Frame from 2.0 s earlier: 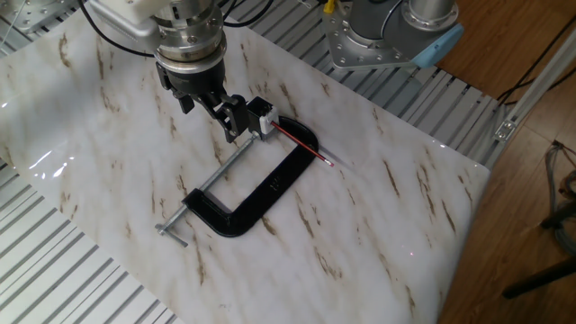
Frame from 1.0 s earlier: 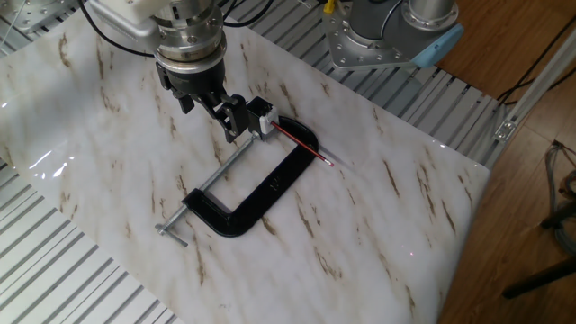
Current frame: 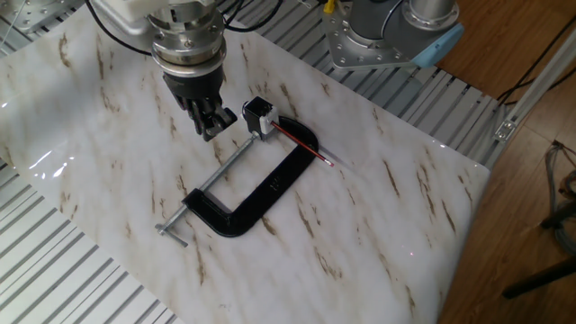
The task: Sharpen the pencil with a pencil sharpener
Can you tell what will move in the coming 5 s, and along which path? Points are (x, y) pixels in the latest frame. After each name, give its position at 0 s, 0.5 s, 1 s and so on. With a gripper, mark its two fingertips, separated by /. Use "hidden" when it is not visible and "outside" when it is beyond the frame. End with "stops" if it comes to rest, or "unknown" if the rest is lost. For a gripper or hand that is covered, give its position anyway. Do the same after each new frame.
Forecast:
gripper: (208, 132)/(208, 132) (207, 132)/(207, 132) (209, 130)/(209, 129) (218, 122)/(217, 122) (226, 113)/(225, 113) (223, 107)/(222, 107) (218, 101)/(218, 101) (219, 81)/(218, 81) (228, 80)/(228, 79) (233, 85)/(229, 85) (238, 81)/(222, 83)

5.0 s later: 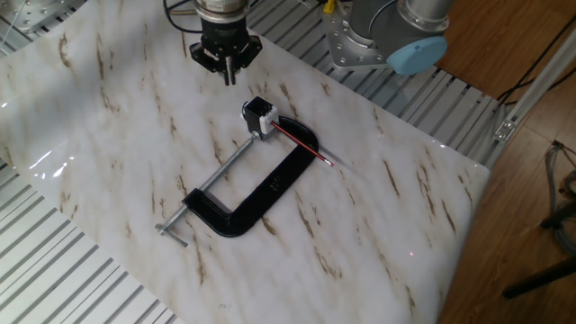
gripper: (238, 80)/(222, 82) (234, 88)/(218, 92) (218, 97)/(217, 97) (206, 85)/(206, 85) (225, 94)/(209, 99) (227, 100)/(210, 107) (226, 102)/(208, 109) (229, 105)/(211, 112) (230, 106)/(211, 114) (231, 105)/(212, 114) (236, 106)/(216, 117)

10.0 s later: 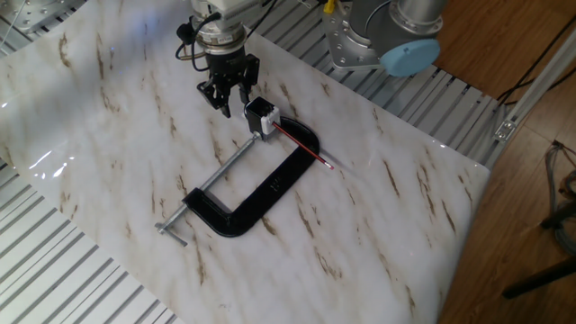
gripper: (246, 103)/(228, 115) (248, 105)/(231, 116) (253, 104)/(235, 115) (257, 104)/(240, 114) (258, 106)/(243, 114) (256, 108)/(244, 114) (252, 112)/(247, 114) (250, 112)/(248, 113) (251, 110)/(250, 110) (252, 107)/(252, 107) (253, 103)/(252, 104)

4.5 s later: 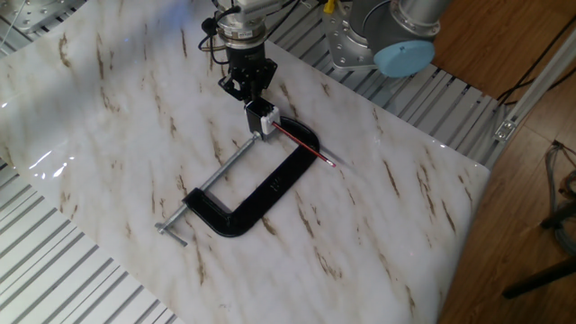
gripper: (252, 107)/(252, 107) (253, 104)/(252, 104) (252, 102)/(251, 102) (252, 103)/(252, 103) (253, 104)/(252, 104) (254, 103)/(254, 103) (255, 101)/(255, 101) (256, 98)/(256, 98) (255, 94)/(254, 94) stops

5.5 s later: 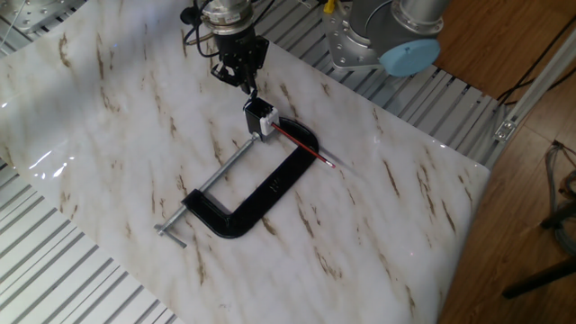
black and white pencil sharpener: (261, 118) (261, 118) (261, 119) (261, 119) (261, 119) (259, 121) (258, 122) (258, 122) (258, 122) (256, 124) (252, 129)
red pencil: (303, 146) (303, 146) (303, 147) (302, 148) (302, 148) (301, 149) (301, 149) (301, 149) (301, 149) (299, 151) (295, 157)
black C-clamp: (244, 185) (244, 185) (244, 186) (244, 186) (244, 187) (243, 188) (242, 189) (242, 190) (242, 190) (240, 192) (236, 198)
gripper: (247, 96)/(247, 97) (245, 98)/(245, 98) (246, 100)/(245, 100) (246, 100)/(245, 100) (244, 99)/(244, 99) (243, 102)/(242, 102) (243, 103)/(242, 104) (243, 104)/(243, 104) (244, 104)/(244, 104) (242, 105)/(242, 105) (237, 109)/(236, 109)

